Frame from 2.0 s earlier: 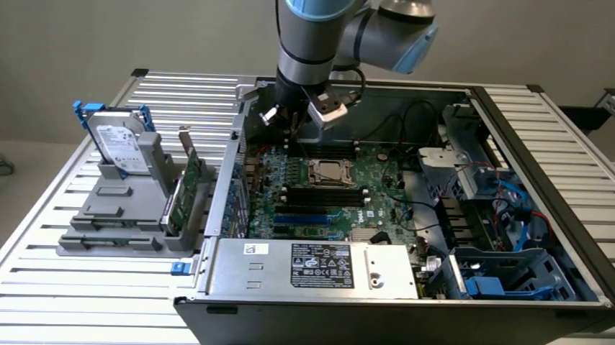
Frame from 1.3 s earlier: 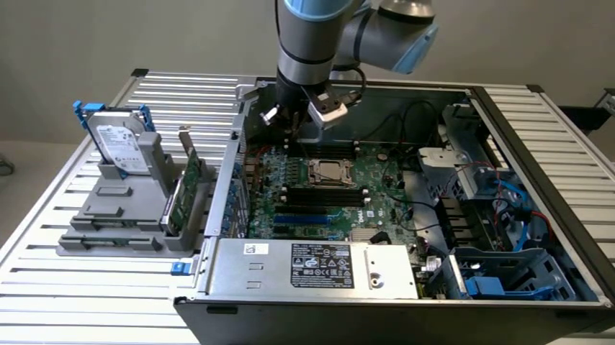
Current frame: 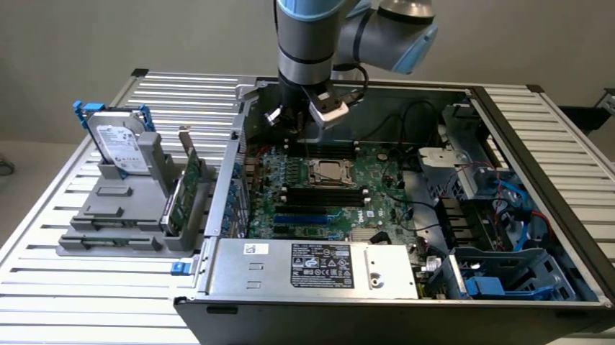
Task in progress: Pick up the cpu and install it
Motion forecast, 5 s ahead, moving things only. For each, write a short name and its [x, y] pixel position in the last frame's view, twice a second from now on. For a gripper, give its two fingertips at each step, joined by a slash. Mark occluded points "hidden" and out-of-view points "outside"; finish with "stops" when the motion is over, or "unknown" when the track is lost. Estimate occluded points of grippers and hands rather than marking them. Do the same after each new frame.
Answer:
metal CPU socket lever: [307, 147] [309, 146] [313, 146] [319, 148] stops
gripper: [299, 135]/[299, 135] [302, 135]/[303, 135] [306, 135]/[306, 135] [310, 135]/[310, 135] [312, 135]/[312, 135] [312, 138]/[312, 138] [312, 142]/[312, 142] [312, 145]/[312, 145] stops

